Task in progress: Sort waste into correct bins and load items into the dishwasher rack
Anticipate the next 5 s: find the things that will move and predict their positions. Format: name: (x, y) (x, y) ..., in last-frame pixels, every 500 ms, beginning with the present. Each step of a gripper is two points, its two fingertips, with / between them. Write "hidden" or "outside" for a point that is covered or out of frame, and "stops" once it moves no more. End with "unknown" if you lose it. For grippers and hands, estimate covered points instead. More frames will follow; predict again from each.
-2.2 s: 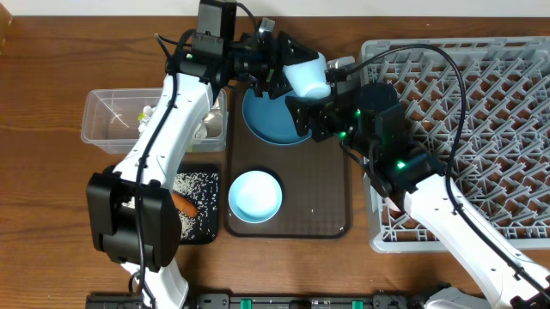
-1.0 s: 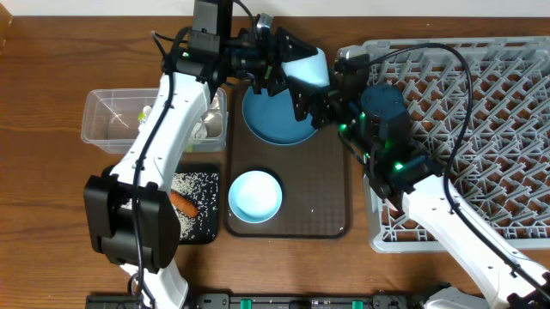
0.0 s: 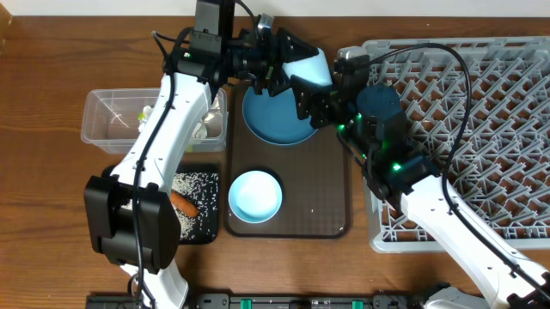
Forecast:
light blue cup: (308, 73) (308, 72) (308, 72) (304, 76) (300, 78) (301, 83) (321, 91) (364, 113) (400, 127) (436, 142) (451, 152)
robot's left gripper: (306, 76)/(317, 54) (305, 76)/(316, 53) (304, 76)/(316, 52) (303, 80)/(319, 50) (299, 78)/(314, 48) (299, 84)/(314, 56) (281, 78)/(294, 50) (270, 89)/(289, 66) stops
robot's right gripper: (291, 78)/(323, 71) (292, 79)/(322, 72) (293, 80)/(322, 74) (290, 84)/(317, 78) (288, 92)/(312, 85) (288, 96)/(312, 89) (306, 108)/(330, 102) (361, 121)/(387, 120) (402, 135)/(431, 139) (426, 142)/(454, 152) (439, 148)/(464, 160)

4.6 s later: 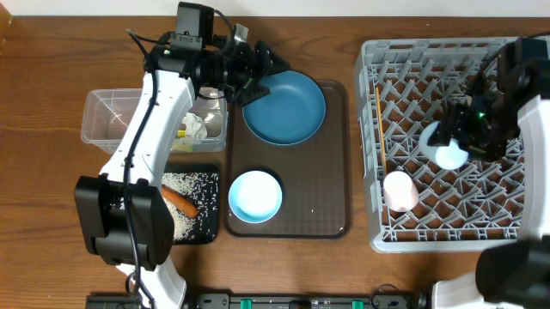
light blue cup: (443, 145) (453, 154) (459, 159) (462, 161) (464, 163) (458, 165) (449, 167) (447, 170) (447, 170) (447, 170) hidden
robot's left gripper: (269, 89)/(289, 66) (269, 89)/(289, 66) (269, 89)/(289, 66) (269, 89)/(289, 66) (269, 89)/(289, 66) (269, 89)/(289, 66) (269, 89)/(289, 66) (269, 89)/(289, 66) (269, 89)/(289, 66) (237, 109)/(257, 84) (135, 105)/(158, 78)
robot's right gripper: (431, 144)/(458, 155) (442, 149)/(466, 161) (447, 154)/(472, 167) (449, 153)/(474, 165) (454, 157)/(479, 170) (445, 165)/(469, 178) (435, 164)/(474, 184) (429, 131)/(466, 148) (361, 146)/(399, 147) (321, 176)/(354, 165) (268, 179)/(296, 162)

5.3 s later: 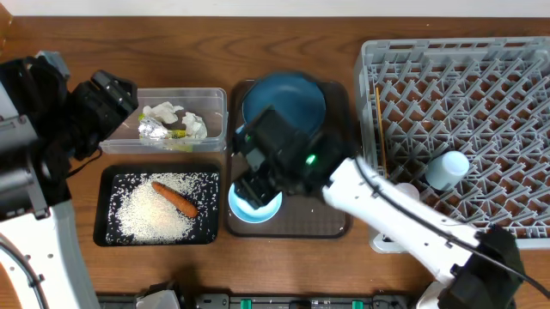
small light blue bowl: (255, 197) (255, 197) (255, 197) (255, 197) (255, 197) (256, 196) (258, 195) (266, 194) (262, 170) (356, 80) (364, 76)
robot's right gripper: (237, 194)/(257, 177) (229, 210)/(245, 196) (226, 219)/(251, 196) (232, 215)/(241, 206) (235, 217)/(242, 210) (238, 220)/(246, 212) (242, 219)/(246, 215) (246, 212)/(246, 212) (247, 186)/(247, 186) (356, 82)/(356, 82) (397, 68)/(397, 68)

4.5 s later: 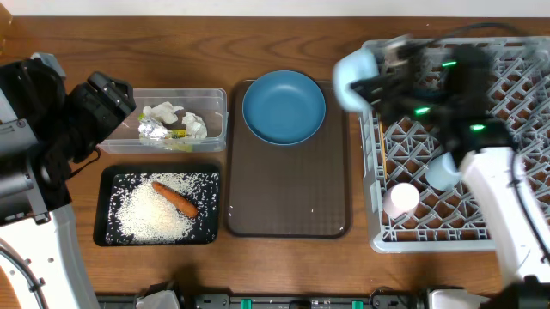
small light blue bowl: (356, 80) (364, 76) (373, 71) (374, 72) (381, 70) (402, 66) (418, 61) (415, 57) (408, 64) (405, 73) (416, 87)
robot's right gripper: (356, 82)/(356, 82) (397, 68)/(397, 68) (380, 79)/(380, 79) (377, 82)/(377, 82) (378, 86)/(378, 86) (413, 73)/(413, 73) (428, 49)/(428, 49) (409, 50)/(409, 50) (407, 60)/(407, 60) (410, 66)/(410, 66) (437, 78)/(435, 80)

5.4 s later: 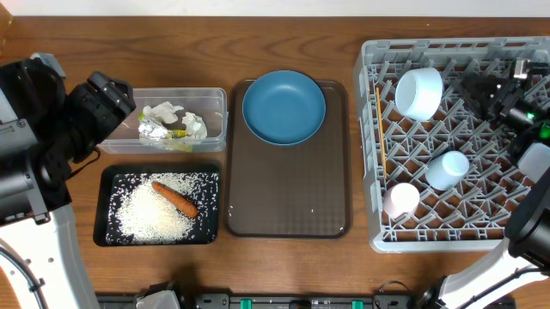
small light blue bowl: (418, 94) (418, 94) (418, 94) (418, 94) (418, 94) (424, 97) (434, 98) stops
robot's right gripper: (466, 78)/(460, 84) (478, 69)/(476, 68) (469, 24)/(464, 29) outside/(430, 2) (371, 43)/(379, 50) (397, 79)/(409, 80) (425, 89)/(438, 89) (418, 87)/(433, 87) (353, 104)/(381, 101) (272, 126)/(294, 111) (261, 150)/(281, 135)

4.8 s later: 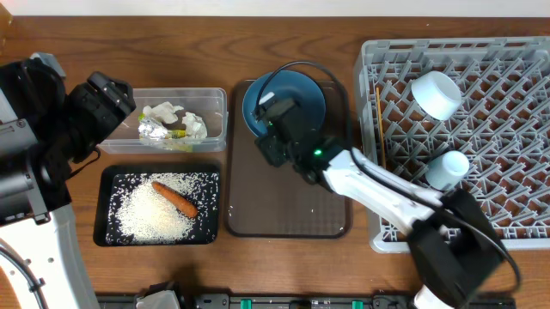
dark blue plate: (284, 107) (293, 114) (297, 117) (296, 117) (295, 118) (294, 121) (294, 119) (322, 90) (440, 80) (503, 75) (501, 72)
robot's right gripper: (260, 139)/(281, 123) (267, 151)/(278, 142) (268, 147)/(284, 134) (261, 155)/(273, 143) (264, 156)/(272, 148) (270, 155)/(270, 155) (251, 144)/(251, 144) (313, 107)/(313, 107) (439, 86)/(439, 86) (501, 74)/(501, 74) (503, 65)/(503, 65)

